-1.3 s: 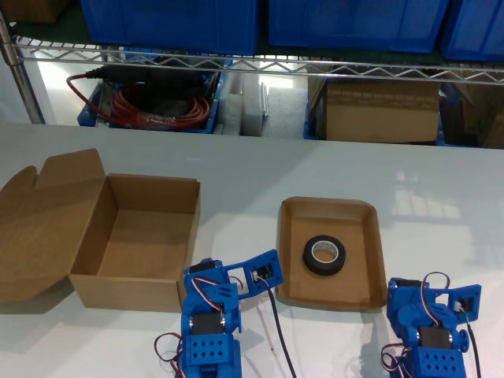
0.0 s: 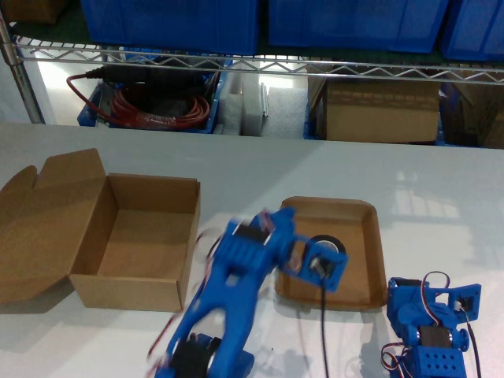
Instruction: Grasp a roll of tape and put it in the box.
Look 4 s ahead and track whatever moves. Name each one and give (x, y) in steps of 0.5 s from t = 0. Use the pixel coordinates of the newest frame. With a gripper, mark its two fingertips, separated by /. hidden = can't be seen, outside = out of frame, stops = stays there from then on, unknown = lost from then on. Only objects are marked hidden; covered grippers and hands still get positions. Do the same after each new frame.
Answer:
black tape roll: (324, 255) (324, 255) (324, 255) (330, 256) hidden hidden hidden (136, 253) (135, 255)
left gripper: (268, 256)/(280, 226) (312, 261)/(332, 225) (317, 266)/(334, 235) (321, 266)/(335, 242) (265, 256)/(270, 233) (194, 243)/(190, 219) (156, 235)/(143, 205) (189, 243)/(180, 214) (216, 276)/(212, 261)

